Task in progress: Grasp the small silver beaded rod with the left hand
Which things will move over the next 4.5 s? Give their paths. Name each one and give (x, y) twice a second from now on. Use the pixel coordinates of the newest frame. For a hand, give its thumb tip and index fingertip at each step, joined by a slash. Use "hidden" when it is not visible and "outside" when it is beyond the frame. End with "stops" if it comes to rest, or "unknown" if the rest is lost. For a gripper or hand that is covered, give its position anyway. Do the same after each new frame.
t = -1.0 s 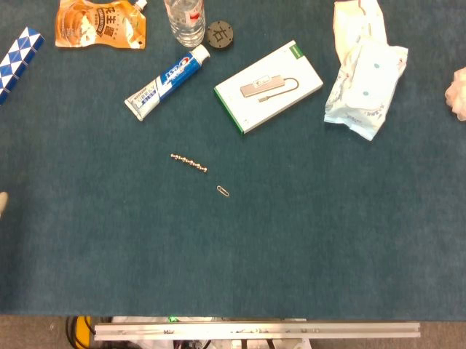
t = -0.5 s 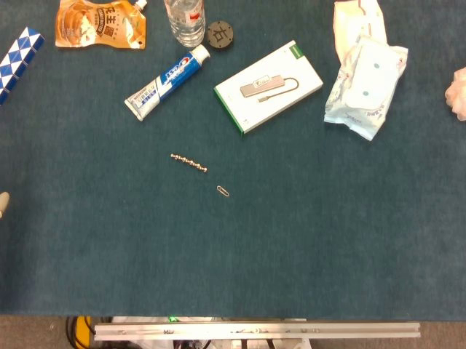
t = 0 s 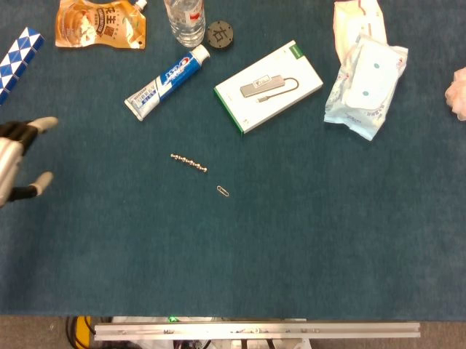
robot hand: (49, 175)/(55, 121) (113, 169)/(127, 139) (144, 164)/(152, 147) (164, 163)/(169, 149) (168, 164)/(173, 149) (173, 165)/(175, 151) (174, 163)/(175, 152) (176, 158)/(176, 152) (178, 161)/(179, 155) (179, 168)/(180, 161)

